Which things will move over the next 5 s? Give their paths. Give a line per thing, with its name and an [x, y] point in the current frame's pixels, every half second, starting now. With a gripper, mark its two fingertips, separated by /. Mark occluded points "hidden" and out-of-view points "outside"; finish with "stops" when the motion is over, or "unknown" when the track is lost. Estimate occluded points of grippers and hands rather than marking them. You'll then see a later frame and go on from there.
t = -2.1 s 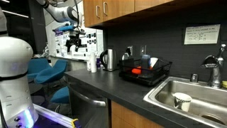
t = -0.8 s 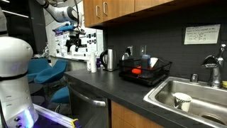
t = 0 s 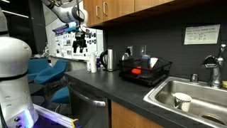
gripper: [81, 53]/[75, 53] [90, 56]/[87, 55] [98, 55]/[96, 54] [105, 54]/[103, 52] [111, 53]/[109, 51] [112, 52]/[111, 51] [112, 52]/[111, 51] [113, 53]/[111, 51] [115, 56]/[114, 54] [120, 53]/[119, 51] [125, 54]/[124, 52]

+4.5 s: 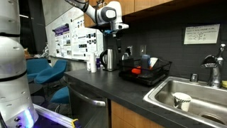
gripper: [120, 53]/[119, 51] [125, 54]/[124, 52] [126, 54]/[126, 52] [127, 55]/[127, 53] [128, 55]/[127, 53] [127, 55]/[127, 53] [126, 55]/[126, 53] [126, 56]/[126, 54] [127, 56]/[126, 54] [127, 55]/[126, 54] [127, 54]/[126, 53]

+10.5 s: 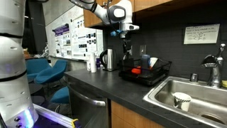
gripper: [128, 56]/[125, 54] [128, 54]/[123, 53] [128, 54]/[122, 52] [127, 55]/[121, 52] [129, 55]/[122, 53] [129, 56]/[123, 54] [130, 56]/[125, 54] [133, 55]/[127, 52] [133, 55]/[126, 53] [132, 56]/[124, 53] [130, 56]/[123, 54]

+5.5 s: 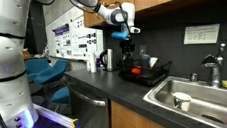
black and silver kitchen utensil: [126, 61] [126, 61] [126, 61] [126, 61] [126, 60] [126, 57] [125, 53] [123, 49] [121, 44] [115, 44] [104, 49]
gripper: [129, 56]/[123, 54] [130, 56]/[122, 53] [128, 56]/[124, 54] [128, 55]/[125, 54] [128, 55]/[126, 54] [127, 52]/[125, 52] [126, 48]/[124, 47] [124, 43]/[122, 42] [122, 38]/[121, 37] [116, 37]/[114, 36] [105, 42]/[104, 40]

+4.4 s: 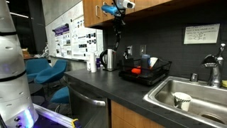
black and silver kitchen utensil: [117, 43] [106, 48] [95, 54] [89, 61] [86, 68] [88, 78] stops
gripper: [118, 37]/[116, 36] [107, 40]/[106, 39] [97, 48]/[96, 46] [90, 57]/[89, 55] [85, 59]/[84, 58] [85, 61]/[84, 60] [89, 62]/[88, 60] [96, 61]/[93, 60] [89, 65]/[89, 64] stops

